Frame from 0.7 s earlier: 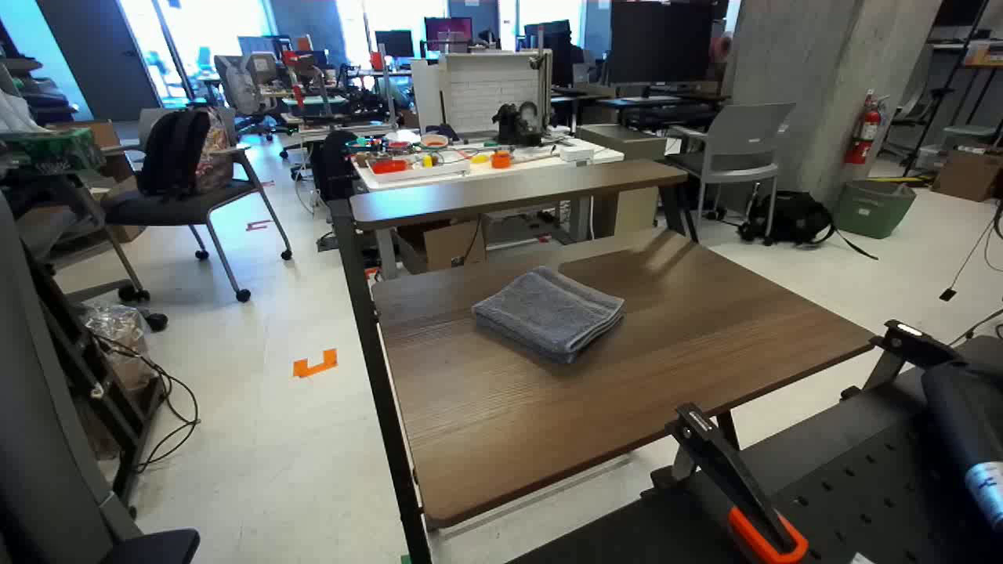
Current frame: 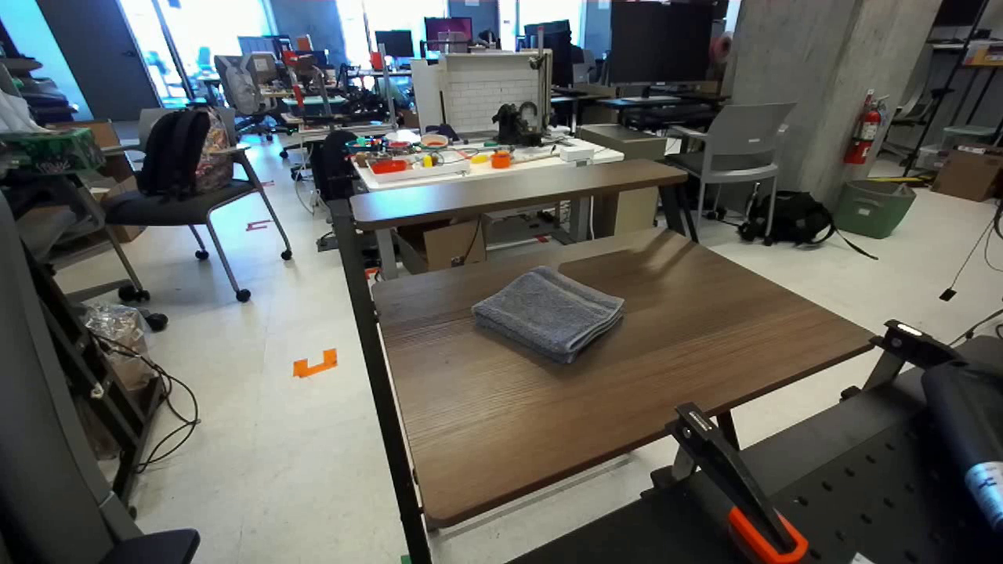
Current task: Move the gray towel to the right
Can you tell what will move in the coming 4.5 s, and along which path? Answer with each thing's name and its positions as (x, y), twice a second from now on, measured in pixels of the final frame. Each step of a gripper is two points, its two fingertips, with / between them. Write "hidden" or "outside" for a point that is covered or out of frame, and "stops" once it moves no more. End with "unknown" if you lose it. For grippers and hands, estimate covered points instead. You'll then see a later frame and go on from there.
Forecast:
folded gray towel: (549, 313) (549, 313) (549, 313) (549, 313) (549, 313) (549, 313) (554, 312) (569, 308) (618, 296) (661, 286)
gripper: outside outside (867, 62)/(792, 73) (681, 173)/(611, 171) (582, 224)/(514, 219) (562, 266)/(504, 263) (570, 300)/(517, 301) (591, 299)/(540, 303) (639, 286)/(588, 292) (686, 273)/(636, 279)

